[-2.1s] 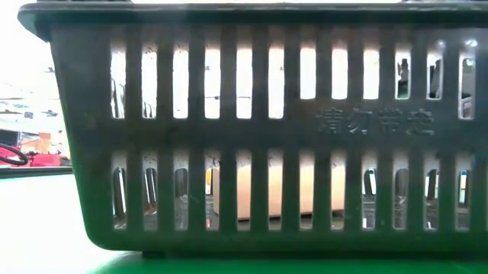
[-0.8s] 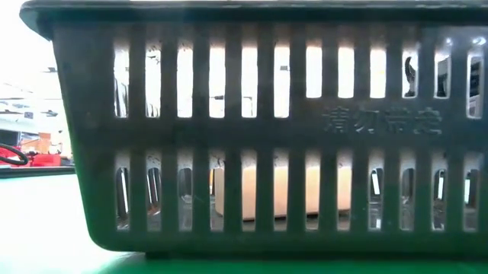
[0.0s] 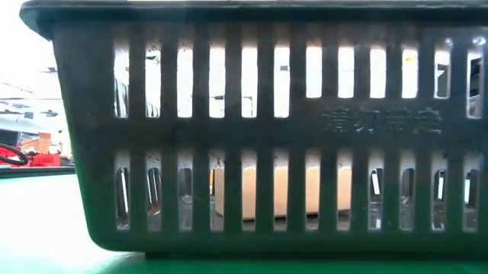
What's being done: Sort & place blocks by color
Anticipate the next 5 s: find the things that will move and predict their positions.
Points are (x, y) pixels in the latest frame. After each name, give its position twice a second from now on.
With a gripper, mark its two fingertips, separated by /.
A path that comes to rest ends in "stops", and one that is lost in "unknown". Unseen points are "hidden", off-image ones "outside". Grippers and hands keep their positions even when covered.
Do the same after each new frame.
right gripper: (439, 76)/(471, 97) (442, 62)/(472, 93) (439, 72)/(470, 95) (418, 87)/(448, 89) (366, 62)/(386, 59) outside outside outside outside outside outside

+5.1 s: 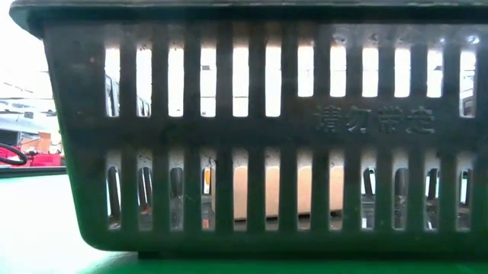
left gripper: outside outside (174, 72)/(191, 72) (173, 106)/(200, 93) (173, 107)/(203, 95) (174, 99)/(204, 89) (189, 92)/(220, 78) (204, 88)/(235, 68) (196, 68)/(220, 62) outside outside
right gripper: outside outside (352, 62)/(369, 68) (390, 69)/(420, 88) (413, 79)/(447, 95) (430, 89)/(463, 98) (432, 92)/(467, 97) (432, 93)/(467, 94) (412, 93)/(445, 93) (363, 91)/(396, 93) (316, 91)/(351, 93)

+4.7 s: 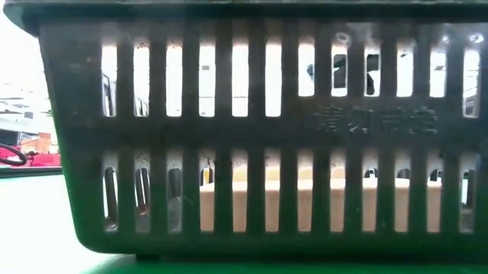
right gripper: (335, 90)/(369, 93) (303, 91)/(339, 93) (302, 92)/(339, 93) (300, 93)/(339, 93) (283, 110)/(342, 91) (361, 93)/(390, 81) (464, 91)/(476, 93) outside outside outside outside

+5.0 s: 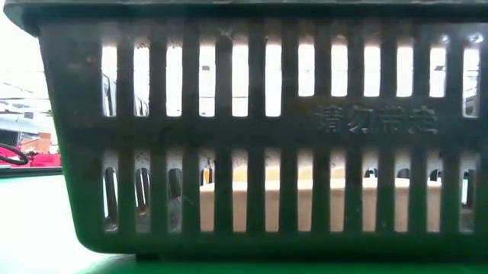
tan wooden block: (284, 191) (284, 191) (294, 191) stops
tan wooden block: (320, 208) (320, 208) (330, 208) stops

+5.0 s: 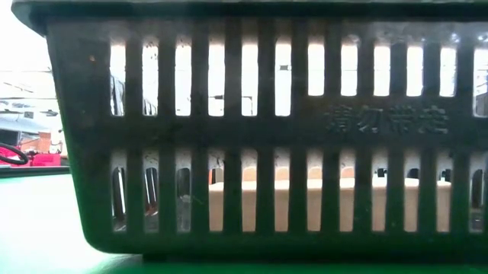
dark slotted plastic basket: (275, 126) (275, 126) (275, 126) (275, 126) (275, 126) (275, 126) (274, 128) (269, 128) (268, 127) stops
tan wooden block: (330, 208) (330, 208) (330, 208) (330, 208) (330, 208) (330, 208) (332, 207) (380, 211) (392, 210) stops
long wooden block: hidden hidden hidden hidden hidden hidden (215, 88) (294, 150) (314, 164) stops
left gripper: outside outside outside outside outside (175, 70)/(195, 62) (152, 62)/(173, 64) (156, 62)/(176, 55) (162, 59)/(181, 54) (169, 58)/(194, 56) (185, 53)/(206, 55)

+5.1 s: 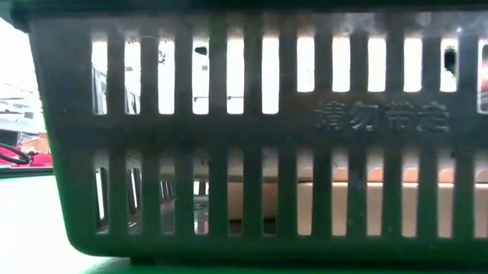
left gripper: (189, 52)/(209, 55) outside outside outside outside outside outside outside outside (104, 67)/(107, 52) (84, 82)/(105, 56)
right gripper: (447, 67)/(459, 76) (364, 86)/(388, 82) (280, 104)/(318, 89) (264, 109)/(303, 90) (268, 103)/(307, 87) (291, 72)/(327, 72) (314, 55)/(338, 70) (335, 54)/(337, 78) (336, 59)/(335, 81) (339, 68)/(335, 85) (371, 75)/(372, 88)

